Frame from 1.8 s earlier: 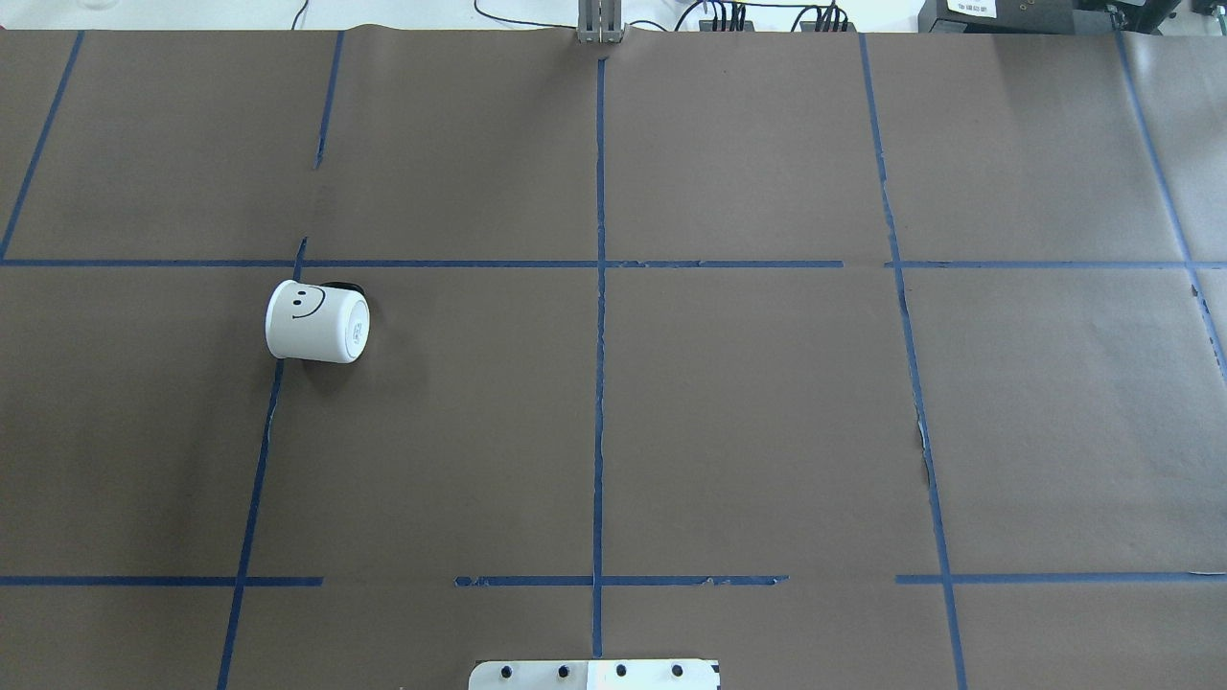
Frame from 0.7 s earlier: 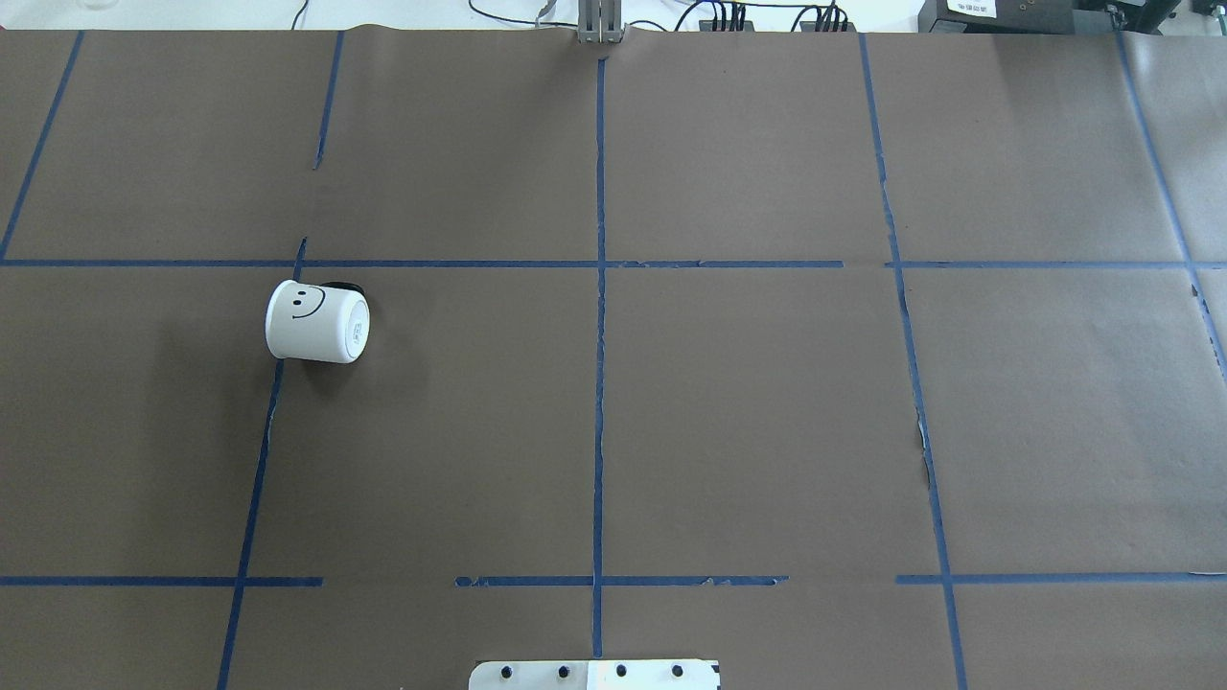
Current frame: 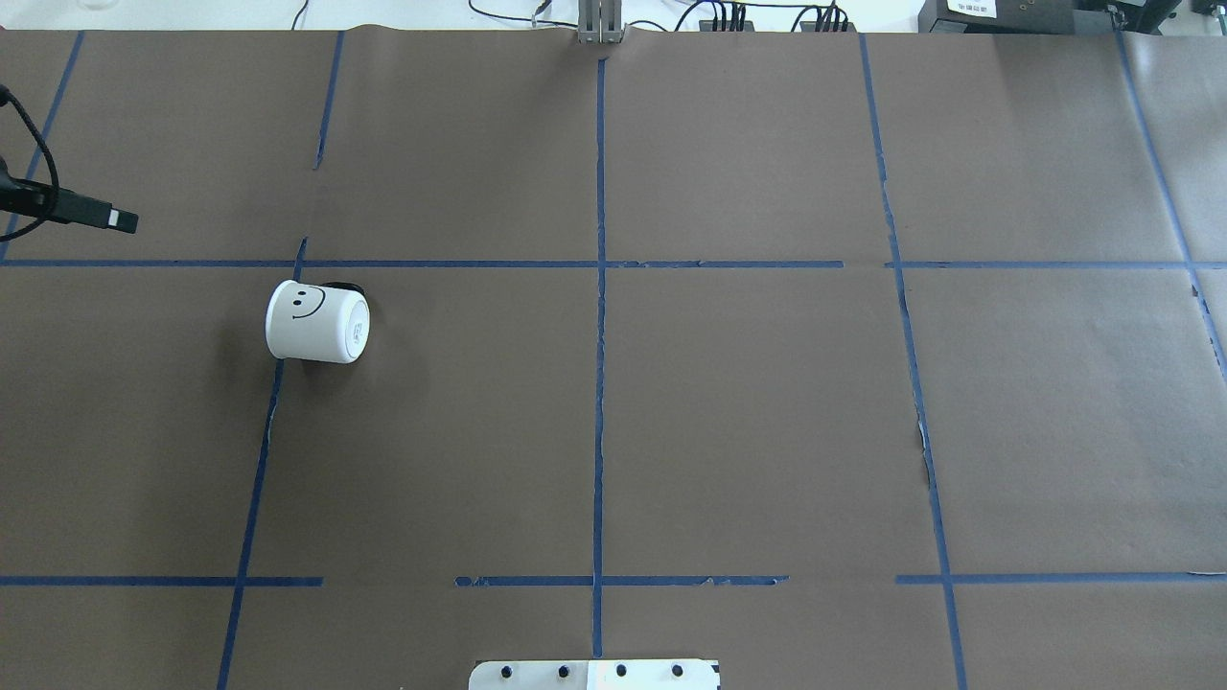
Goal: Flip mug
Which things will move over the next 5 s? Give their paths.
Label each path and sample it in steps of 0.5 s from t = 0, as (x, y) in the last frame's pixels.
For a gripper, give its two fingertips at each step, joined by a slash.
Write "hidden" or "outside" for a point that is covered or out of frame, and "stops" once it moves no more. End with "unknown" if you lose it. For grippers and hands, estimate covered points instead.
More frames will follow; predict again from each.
white smiley mug: (316, 322) (316, 322) (316, 322) (316, 322) (316, 322) (316, 322) (316, 322) (320, 322) (319, 322) (360, 312) (425, 275)
robot's left gripper: (75, 210)/(127, 222) (178, 256)/(223, 249) (194, 267)/(231, 239) (224, 282)/(251, 249) (250, 298)/(274, 267) (278, 313)/(303, 284) (291, 316)/(315, 288) (311, 310)/(326, 292) (338, 295)/(340, 292) (366, 296)/(367, 294) (445, 245)/(448, 243)

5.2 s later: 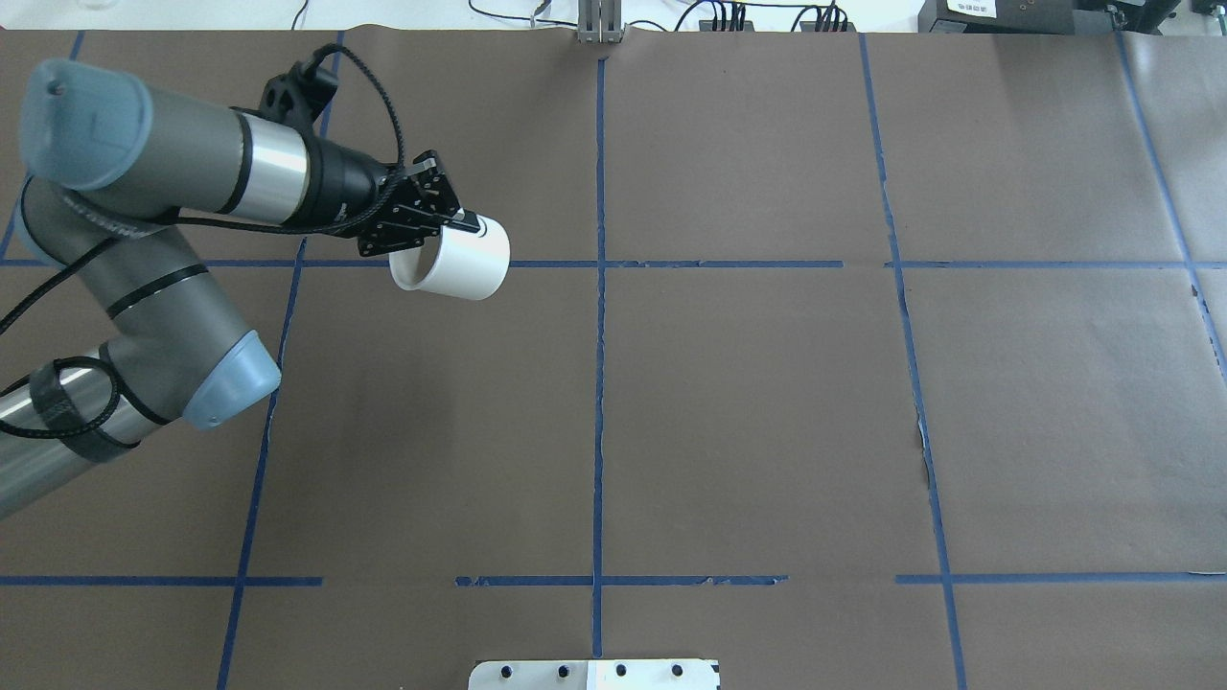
white smiley mug: (451, 257) (519, 250) (543, 257) (574, 291) (588, 313) stops
robot's left gripper: (472, 227)/(475, 225) (556, 221)/(560, 219) (604, 269)/(608, 268) (615, 292)/(619, 293) (619, 315)/(623, 316) (612, 324)/(640, 329) (598, 316)/(670, 328) (582, 261)/(660, 274) (483, 199)/(566, 217) (302, 117)/(381, 144) (46, 92)/(127, 127)

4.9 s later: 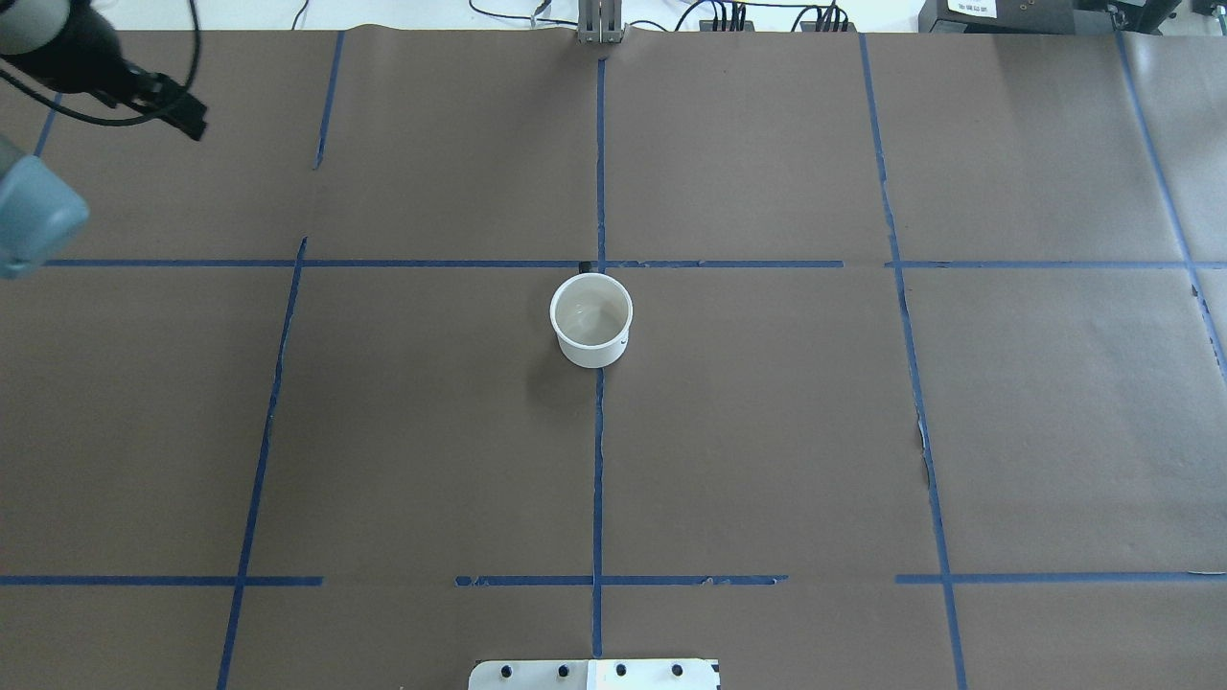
robot's left gripper: (115, 97)/(195, 129) outside outside outside outside stops

